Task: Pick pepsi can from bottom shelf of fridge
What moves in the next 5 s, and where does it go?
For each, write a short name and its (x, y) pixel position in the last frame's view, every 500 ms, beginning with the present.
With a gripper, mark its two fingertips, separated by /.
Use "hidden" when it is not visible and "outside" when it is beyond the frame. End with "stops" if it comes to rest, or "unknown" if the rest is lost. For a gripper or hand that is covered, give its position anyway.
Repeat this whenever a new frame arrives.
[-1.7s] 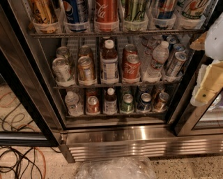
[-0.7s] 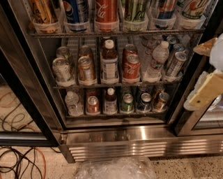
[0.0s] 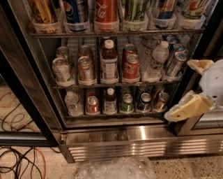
robot gripper: (166, 117)/(188, 63) (159, 115)/(185, 63) (152, 113)/(183, 63) (148, 113)/(183, 69) (143, 113)/(182, 75) (145, 114)/(189, 87) (151, 119)/(197, 100) (155, 122)/(201, 108) (152, 122)/(197, 109) (143, 126)/(188, 114) (136, 128)/(179, 119)

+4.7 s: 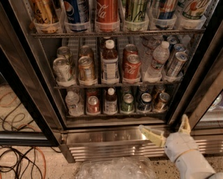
robot gripper: (140, 127)/(184, 115) (134, 129)/(177, 120) (129, 131)/(169, 125) (124, 133)/(164, 128) (125, 131)/(164, 128) (126, 128)/(164, 127) (126, 126)/(163, 125) (127, 124)/(163, 123) (129, 121)/(164, 121) (128, 118)/(163, 117) (128, 115)/(162, 114)

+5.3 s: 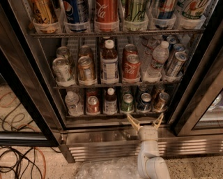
robot gripper: (128, 115)/(162, 114) (132, 113)/(158, 112) (133, 113)/(157, 112) (134, 111)/(155, 110) (136, 110)/(154, 110) (135, 109)/(153, 108) (134, 106)/(153, 105) (135, 103)/(152, 102) (135, 101)/(152, 100) (136, 99)/(152, 99) (136, 99)/(152, 99)

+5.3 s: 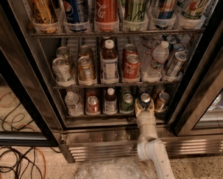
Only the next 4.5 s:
blue Pepsi can: (144, 102) (144, 102) (144, 101) (145, 103) (144, 107) (140, 113) (132, 121) (127, 126) (126, 126) (126, 123)
robot gripper: (137, 99)/(152, 99) (137, 98)/(152, 98) (136, 98)/(152, 97) (136, 100)/(152, 97) (136, 105)/(150, 100) (131, 115)/(145, 105) (124, 124)/(136, 111) (118, 131)/(129, 116) (117, 132)/(130, 117) (117, 130)/(131, 115)

